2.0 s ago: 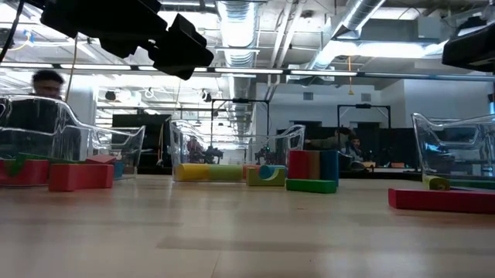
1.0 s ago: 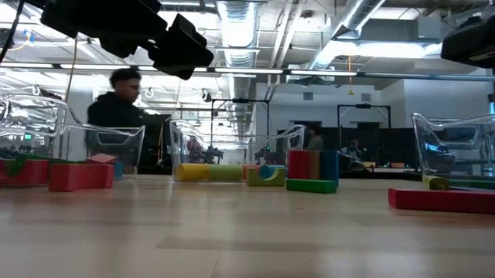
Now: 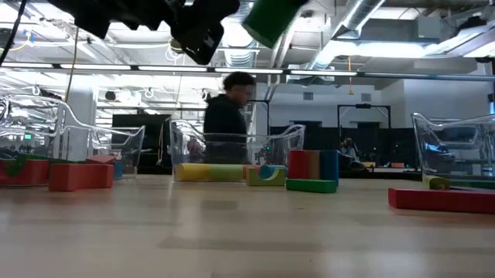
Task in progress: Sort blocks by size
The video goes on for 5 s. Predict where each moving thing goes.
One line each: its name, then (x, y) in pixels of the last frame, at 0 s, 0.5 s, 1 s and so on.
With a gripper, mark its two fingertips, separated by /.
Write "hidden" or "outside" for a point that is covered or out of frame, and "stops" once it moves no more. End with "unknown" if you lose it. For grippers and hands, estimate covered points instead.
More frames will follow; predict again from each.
green cylinder block: (274, 14) (219, 0) (198, 0) (195, 0) (194, 8) (209, 31) (225, 69) (232, 103) (233, 134) (230, 143) (235, 156)
robot's left gripper: (234, 3)/outside (233, 7)/outside (231, 9)/outside (223, 5)/outside (220, 9)/outside (225, 44)/(212, 28) (231, 87)/(230, 82) (231, 113)/(232, 109) (234, 145)/(236, 142) (225, 154)/(227, 153) (223, 155)/(225, 154)
robot's right gripper: (292, 3)/(272, 4) outside outside outside outside (305, 36)/(294, 25) (362, 77)/(347, 60) (363, 79)/(349, 62) (363, 78)/(350, 62) (372, 78)/(360, 62) (377, 76)/(364, 61)

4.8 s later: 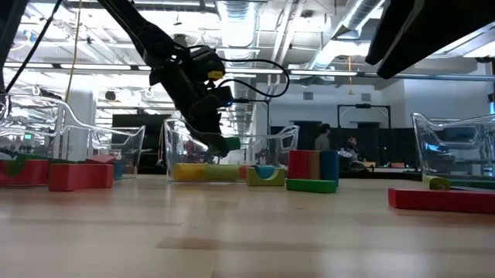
green cylinder block: (227, 144) (246, 172) stops
robot's left gripper: (224, 155)/(225, 154) (223, 155)/(225, 152) (222, 98)/(222, 92) (162, 16)/outside (138, 25)/(115, 8) (140, 28)/(114, 10) (142, 29)/(116, 11) (145, 21)/(118, 4) (143, 26)/(116, 10) (147, 15)/outside (147, 16)/outside
robot's right gripper: (377, 76)/(364, 60) (378, 77)/(366, 61) (376, 77)/(365, 62) (363, 83)/(355, 67) (334, 95)/(332, 79) (332, 104)/(331, 88) (348, 107)/(347, 92) (344, 111)/(343, 97) (339, 130)/(339, 120) (356, 140)/(356, 139) (337, 155)/(337, 153)

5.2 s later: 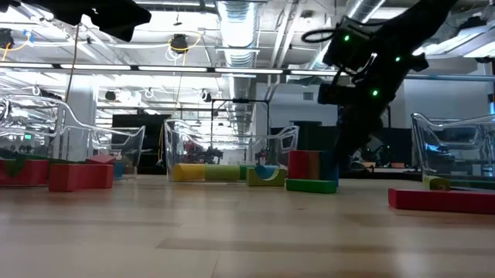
blue cylinder block: (329, 168) (328, 168) (323, 137) (319, 106) (302, 59) (264, 12) (234, 3) (219, 1) (220, 2) (228, 5) (229, 17)
robot's left gripper: (147, 15)/outside (146, 17)/(119, 1) (148, 18)/(121, 2) (157, 15)/outside (205, 22)/(191, 6) (223, 7)/outside (221, 6)/outside (223, 14)/outside (249, 9)/outside (248, 15)/outside (243, 30)/(232, 15)
robot's right gripper: (331, 165)/(331, 161) (323, 164)/(324, 161) (325, 163)/(325, 161) (330, 125)/(330, 126) (305, 34)/(302, 44) outside/(263, 6) outside outside outside outside (245, 7)/(242, 14)

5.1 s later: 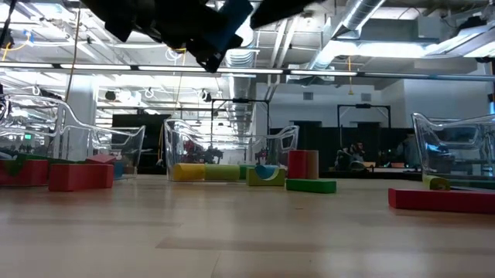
blue cylinder block: (229, 23) (220, 91) (217, 122) (211, 153) hidden hidden hidden hidden hidden hidden hidden
robot's left gripper: (238, 39)/(227, 25) (222, 103)/(221, 101) (212, 138)/(213, 136) (211, 140)/(212, 136) (213, 130)/(214, 126) (208, 83)/(202, 75) (151, 72)/(127, 58) (121, 109)/(87, 100) (126, 118)/(85, 110) (125, 117)/(84, 108) (107, 132)/(66, 126)
robot's right gripper: (252, 22)/(251, 27) (313, 59)/(305, 60) (377, 90)/(357, 99) (368, 96)/(353, 104) (342, 107)/(339, 113) (339, 164)/(337, 157) (350, 163)/(343, 155) (372, 165)/(356, 159) (429, 171)/(398, 166) (439, 161)/(407, 154) (422, 158)/(392, 152)

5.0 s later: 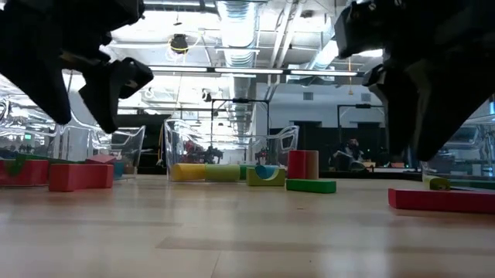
red notched block: (80, 177) (80, 177) (80, 177) (79, 177) (74, 177) (67, 176) stops
robot's left gripper: (109, 131)/(68, 124) (77, 156)/(41, 159) (83, 168)/(50, 174) (78, 170)/(54, 173) (69, 183)/(44, 188) (71, 190)/(67, 191) (83, 114)/(77, 114) outside outside outside outside
robot's right gripper: (424, 158)/(394, 152) (407, 154)/(379, 149) (396, 151)/(371, 147) (395, 150)/(370, 147) (391, 149)/(367, 146) (389, 148)/(366, 145) (382, 143)/(357, 141) (365, 134)/(340, 134) (362, 133)/(338, 133) stops

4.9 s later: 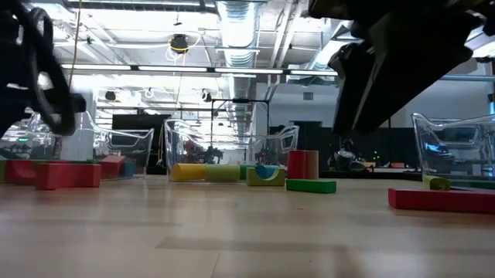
red arch block: hidden (2, 118) (57, 62) (98, 15) (121, 1) (140, 0) (147, 1) (147, 7) (129, 22) (118, 42) (107, 61)
robot's left gripper: outside (8, 135)/outside (79, 82)/(69, 82) (123, 15)/(116, 15) outside outside outside (160, 9)/(159, 9) (135, 25)/(134, 25) (119, 36)/(119, 36) (114, 59)/(114, 60)
robot's right gripper: (360, 131)/(336, 132) (360, 131)/(336, 132) (370, 131)/(342, 131) (372, 133)/(344, 132) (373, 134)/(346, 133) (362, 133)/(340, 130) (360, 133)/(338, 129) (357, 132)/(336, 128) (355, 132)/(334, 128) (351, 129)/(331, 126) (348, 127)/(329, 125)

